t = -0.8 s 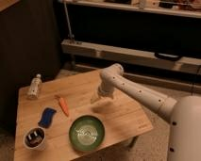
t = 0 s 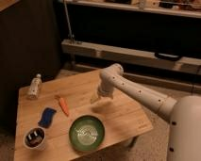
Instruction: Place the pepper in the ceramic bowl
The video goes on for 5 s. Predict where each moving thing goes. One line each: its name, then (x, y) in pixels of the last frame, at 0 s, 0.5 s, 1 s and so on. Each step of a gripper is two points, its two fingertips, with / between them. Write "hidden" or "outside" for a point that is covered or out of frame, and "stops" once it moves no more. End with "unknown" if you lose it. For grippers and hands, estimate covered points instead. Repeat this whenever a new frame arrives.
robot's right gripper: (109, 100)/(92, 105) (109, 100)/(92, 104) (109, 100)/(92, 105) (107, 97)/(90, 102) (91, 86)/(73, 93) (70, 81)/(52, 91) (69, 84)/(51, 95) (74, 92)/(57, 102) (71, 95)/(55, 106) (70, 97)/(54, 109) (66, 101)/(59, 106)

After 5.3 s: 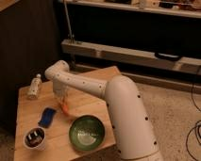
orange carrot-shaped pepper: (64, 107) (65, 106) (65, 106) (65, 106) (65, 106) (65, 106) (66, 106) (70, 104) (82, 103) (93, 113) (97, 122)
robot's right gripper: (64, 103)/(61, 105) (68, 100)/(59, 107) (71, 98)/(55, 109) (72, 95)/(56, 105) (69, 97)/(53, 108) (69, 98)/(53, 109) (65, 103)/(58, 107) (66, 100)/(65, 101) (80, 98)/(79, 99) (90, 112)/(87, 114) (95, 114)/(83, 126)

